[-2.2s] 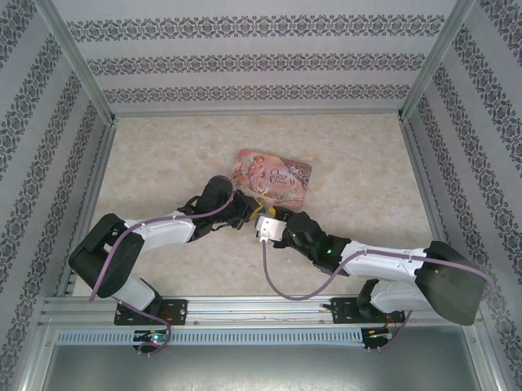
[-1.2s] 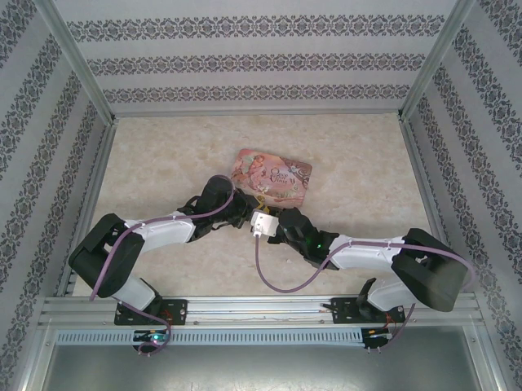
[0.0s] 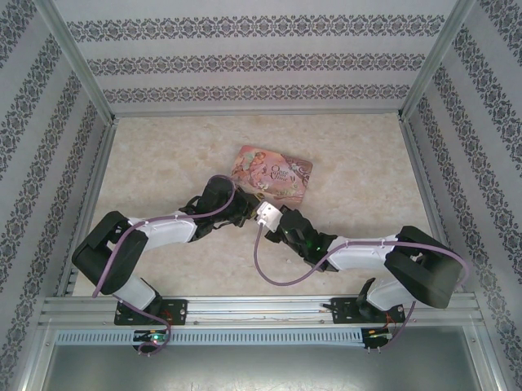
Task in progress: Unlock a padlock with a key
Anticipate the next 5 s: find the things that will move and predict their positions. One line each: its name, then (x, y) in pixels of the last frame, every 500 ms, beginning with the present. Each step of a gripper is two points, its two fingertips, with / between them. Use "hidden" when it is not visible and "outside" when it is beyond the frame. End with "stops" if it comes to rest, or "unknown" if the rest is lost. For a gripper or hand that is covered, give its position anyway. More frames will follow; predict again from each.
pink storybook tin box: (272, 176) (274, 180) (276, 181) (279, 182) stops
small blue padlock: (263, 203) (267, 207) (271, 210) (280, 211) (290, 211) (290, 213) (286, 213) (277, 213) stops
small silver key: hidden hidden (276, 218) (284, 217) (295, 217) (294, 219) (290, 220) (272, 218) stops
robot's left gripper: (263, 203)/(264, 202) (267, 209)/(268, 208) (266, 212)/(269, 208) (247, 202)/(253, 196) (229, 191)/(239, 186) (226, 191)/(237, 186) (221, 189)/(233, 183) (212, 187)/(228, 179) (224, 187)/(240, 179) (239, 181)/(253, 175) (244, 182)/(256, 176)
robot's right gripper: (267, 208)/(267, 208) (271, 214)/(271, 214) (276, 217)/(276, 217) (288, 219)/(288, 219) (296, 216)/(296, 216) (294, 219)/(294, 219) (289, 220)/(291, 222) (287, 210)/(301, 221) (294, 202)/(309, 213) stops

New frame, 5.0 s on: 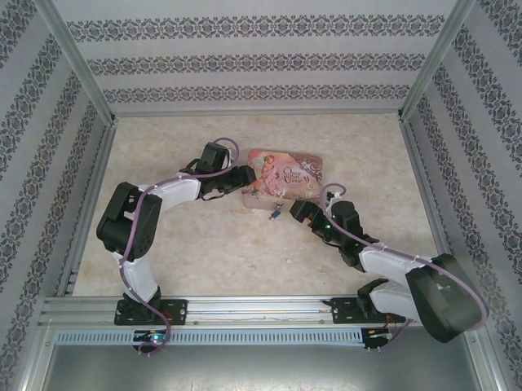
pink storybook tin box: (282, 181) (277, 182) (270, 184) stops
robot's left gripper: (244, 182)/(256, 176) (239, 191)/(251, 186) (235, 197)/(247, 192) (229, 188)/(241, 183) (240, 176)/(251, 172) (258, 183)/(266, 179) (259, 189)/(267, 185) stops
robot's right gripper: (294, 204)/(309, 215) (293, 191)/(309, 201) (288, 186)/(304, 194) (297, 191)/(312, 198) (297, 201)/(312, 205) (284, 209)/(299, 210) (279, 209)/(293, 209) (275, 202)/(289, 202) (272, 203)/(285, 203) (269, 205)/(280, 204) (269, 205)/(277, 204)

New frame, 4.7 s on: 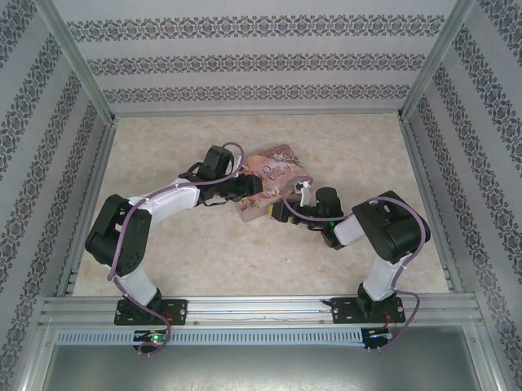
pink storybook tin box: (269, 182) (269, 183) (269, 184) (268, 183) (265, 184) (259, 184) (253, 183) (248, 184) stops
small blue padlock: (274, 212) (273, 212) (273, 213) (272, 214) (272, 214) (274, 209) (275, 202) (275, 194) (285, 189) (295, 194) (298, 217)
small silver key: (271, 218) (268, 217) (269, 218) (270, 221) (269, 221) (271, 216) (272, 209) (272, 200) (282, 196) (292, 201) (296, 224)
robot's left gripper: (257, 192)/(266, 188) (257, 192)/(265, 189) (256, 192)/(265, 189) (256, 192)/(264, 188) (255, 193)/(263, 190) (258, 196)/(266, 193) (258, 197)/(266, 193) (257, 197)/(265, 194) (246, 187)/(255, 183) (215, 173)/(227, 170) (197, 180)/(217, 185)
robot's right gripper: (269, 205)/(279, 204) (270, 205)/(277, 205) (272, 207)/(276, 207) (274, 207)/(274, 207) (275, 207)/(275, 207) (279, 202)/(279, 202) (279, 195)/(279, 195) (281, 187)/(281, 187) (291, 177)/(291, 177) (301, 182)/(301, 182) (299, 208)/(299, 208)

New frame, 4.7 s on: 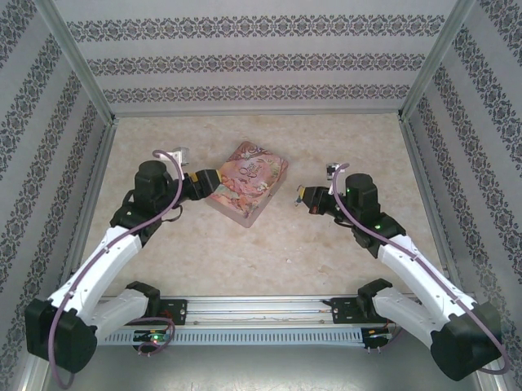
small blue padlock: (299, 198) (297, 229) (296, 250) (297, 257) stops
small silver key: (296, 205) (296, 236) (297, 258) (298, 265) (294, 266) stops
robot's left gripper: (205, 174)/(220, 172) (190, 182)/(214, 192) (191, 196)/(216, 210) (191, 197)/(215, 210) (191, 197)/(215, 210) (192, 197)/(216, 211) (189, 195)/(214, 209) (186, 193)/(211, 207) (181, 192)/(208, 205) (173, 192)/(202, 204) (164, 196)/(194, 204)
robot's right gripper: (303, 189)/(303, 189) (296, 218)/(296, 218) (297, 244)/(297, 244) (297, 249)/(297, 249) (293, 249)/(293, 249) (290, 249)/(295, 249) (301, 227)/(311, 227) (326, 200)/(352, 200) (342, 195)/(371, 196) (340, 184)/(369, 184) (337, 180)/(365, 180)

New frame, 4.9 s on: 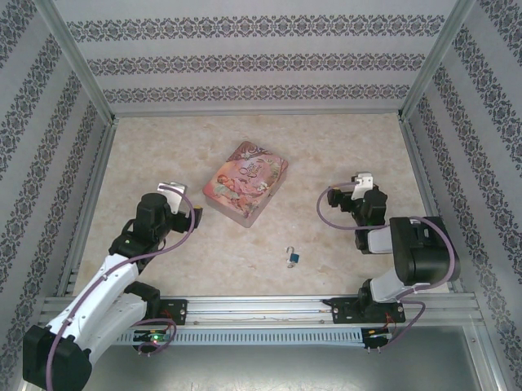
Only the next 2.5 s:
robot's left gripper: (168, 195)/(197, 205) (154, 194)/(185, 197) (155, 190)/(184, 192) (162, 180)/(191, 183) (158, 183)/(186, 184) (155, 177)/(183, 177)

